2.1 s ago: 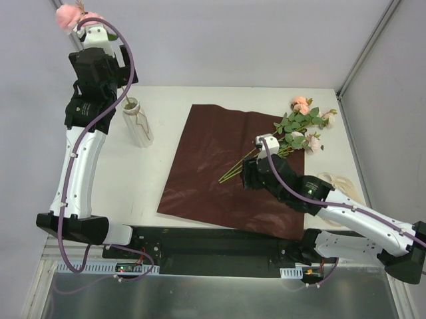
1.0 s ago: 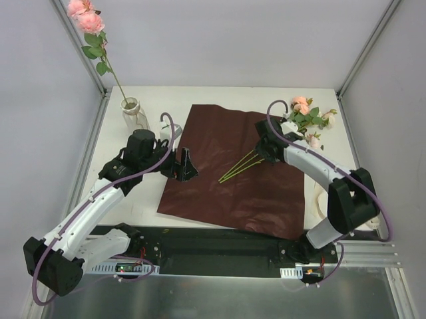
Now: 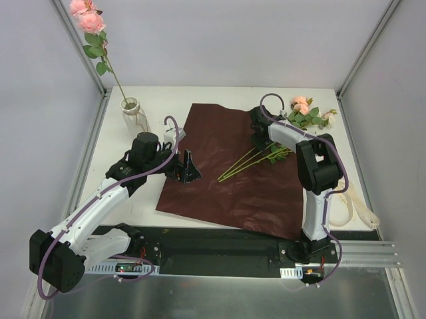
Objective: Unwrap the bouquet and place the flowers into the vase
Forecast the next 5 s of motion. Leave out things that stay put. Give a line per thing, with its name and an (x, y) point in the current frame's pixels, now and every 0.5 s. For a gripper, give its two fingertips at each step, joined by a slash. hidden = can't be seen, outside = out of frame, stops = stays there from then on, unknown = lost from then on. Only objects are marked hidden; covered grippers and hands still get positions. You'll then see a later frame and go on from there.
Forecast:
peach flower stem: (271, 134) (266, 125) (249, 125) (212, 139) (201, 150) (198, 150) (203, 144) (206, 141) (204, 131) (163, 89) (121, 48)
robot's left gripper: (187, 168)/(201, 174) (190, 170)/(203, 175) (192, 167)/(204, 174) (205, 160)/(213, 164) (212, 155)/(218, 158) (211, 154)/(216, 155) (214, 151)/(216, 151) (215, 148)/(218, 148) (215, 141)/(216, 141) (137, 52)/(138, 52) (104, 19)/(105, 19)
robot's right gripper: (257, 146)/(259, 147) (256, 132)/(256, 132) (243, 137)/(243, 137) (223, 169)/(223, 169) (213, 185)/(213, 185) (213, 187)/(213, 187) (216, 184)/(216, 184) (220, 180)/(220, 180) (218, 180)/(224, 175) (237, 173)/(247, 168) (240, 178)/(250, 173)

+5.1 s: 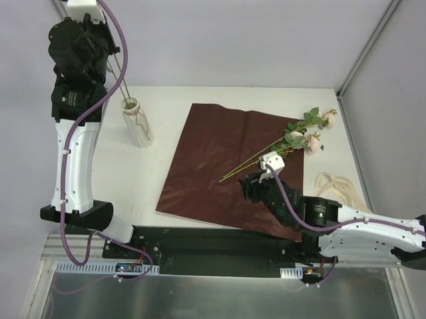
peach flower stem: (110, 37) (111, 42) (112, 48) (116, 53) (128, 50) (130, 50) (133, 50) stops
robot's left gripper: (103, 22)/(104, 22) (104, 34)/(105, 34) (115, 59)/(116, 58) (109, 72)/(133, 71) (112, 93)/(140, 88) (177, 133)/(194, 133) (193, 155)/(207, 158) (194, 157)/(209, 160) stops
robot's right gripper: (240, 178)/(250, 173) (239, 179)/(250, 174) (238, 180)/(248, 175) (237, 181)/(248, 176) (230, 181)/(240, 177) (249, 170)/(256, 171) (266, 152)/(270, 155) (257, 155)/(260, 157) (256, 156)/(258, 159) (254, 152)/(258, 157) (256, 150)/(260, 155)

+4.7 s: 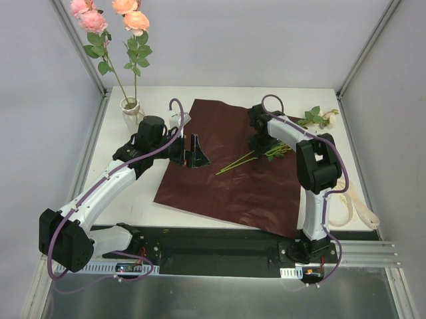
brown wrapping paper: (234, 165) (235, 165) (234, 163) (234, 162) (236, 173) (238, 181) (238, 181) stops
cream white flower stem: (285, 134) (286, 133) (285, 128) (283, 118) (262, 138) (248, 151) (247, 150) (245, 148) (245, 147) (241, 143) (230, 132)
pale pink flower stem: (274, 151) (276, 149) (276, 149) (275, 149) (275, 155) (274, 159) (274, 159) (274, 159) stops
robot's left gripper: (194, 156)/(210, 161) (194, 157)/(210, 161) (194, 157)/(210, 162) (195, 158)/(210, 162) (196, 159)/(211, 163) (200, 163)/(214, 165) (199, 162)/(214, 164) (199, 162)/(214, 164) (199, 161)/(214, 164) (199, 162)/(214, 164) (207, 161)/(218, 157)
robot's right gripper: (254, 151)/(258, 156) (255, 145)/(259, 150) (257, 148)/(257, 149) (262, 132)/(262, 132) (259, 152)/(259, 152) (252, 175)/(252, 175) (245, 172)/(246, 172) (243, 170)/(246, 169) (244, 169)/(244, 168) (244, 158)/(244, 158) (231, 166)/(231, 166)

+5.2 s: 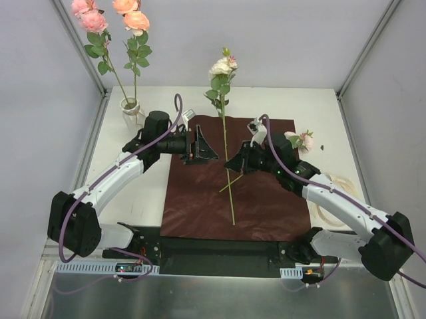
cream white flower stem: (225, 128) (208, 125) (199, 123) (180, 109) (138, 71) (99, 37) (97, 42) (96, 51) (89, 53) (83, 55) (82, 55)
robot's left gripper: (209, 160)/(218, 156) (206, 150)/(215, 149) (206, 144)/(212, 144) (205, 135)/(205, 135) (132, 53)/(132, 53) (105, 35)/(106, 35) (107, 52)/(108, 52) (110, 79)/(117, 77) (97, 90)/(124, 79) (174, 116)/(195, 117) (196, 139)/(214, 149)
robot's right gripper: (225, 164)/(225, 164) (213, 169)/(213, 169) (211, 171)/(211, 171) (211, 173)/(214, 170) (234, 166)/(243, 161) (242, 168)/(253, 162) (240, 170)/(250, 164) (239, 171)/(250, 166) (237, 172)/(248, 167) (250, 173)/(262, 176) (251, 169)/(257, 175)

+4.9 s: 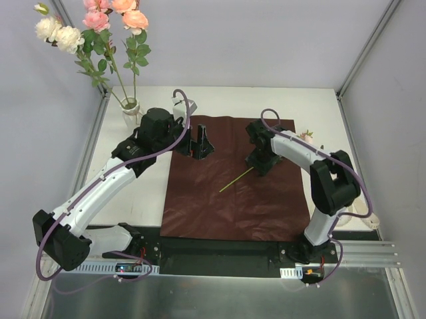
pale pink flower stem: (272, 157) (273, 156) (274, 155) (277, 147) (270, 132) (246, 128) (238, 127) (233, 119) (184, 85) (105, 43) (97, 42)
robot's left gripper: (195, 140)/(214, 148) (200, 142)/(218, 154) (201, 143)/(219, 154) (202, 144)/(220, 155) (206, 148)/(223, 158) (231, 147)/(240, 154) (236, 151)/(240, 154) (237, 151)/(238, 151) (196, 105)/(197, 105) (120, 57)/(121, 57) (107, 53)/(107, 53)
robot's right gripper: (251, 169)/(258, 175) (250, 170)/(254, 175) (251, 171)/(251, 171) (259, 161)/(259, 161) (260, 160)/(260, 160) (236, 170)/(236, 170) (231, 168)/(231, 168) (231, 168)/(231, 167) (235, 170)/(243, 166) (237, 172)/(245, 167) (243, 171)/(251, 166)

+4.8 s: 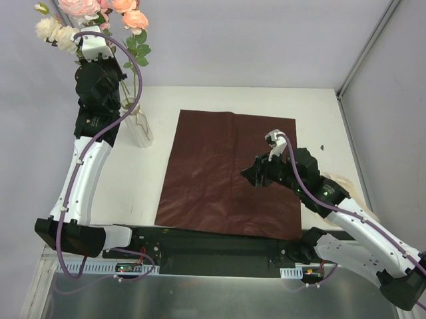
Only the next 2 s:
pale pink flower stem: (97, 40) (99, 46) (104, 56) (117, 75) (118, 76)
robot's left gripper: (108, 53)/(108, 52) (111, 63)/(111, 63) (115, 77)/(116, 77) (107, 79)/(122, 76) (135, 79)/(159, 80)
robot's right gripper: (241, 172)/(250, 167) (243, 171)/(252, 166) (243, 171)/(252, 166) (243, 171)/(252, 166) (263, 165)/(278, 162)

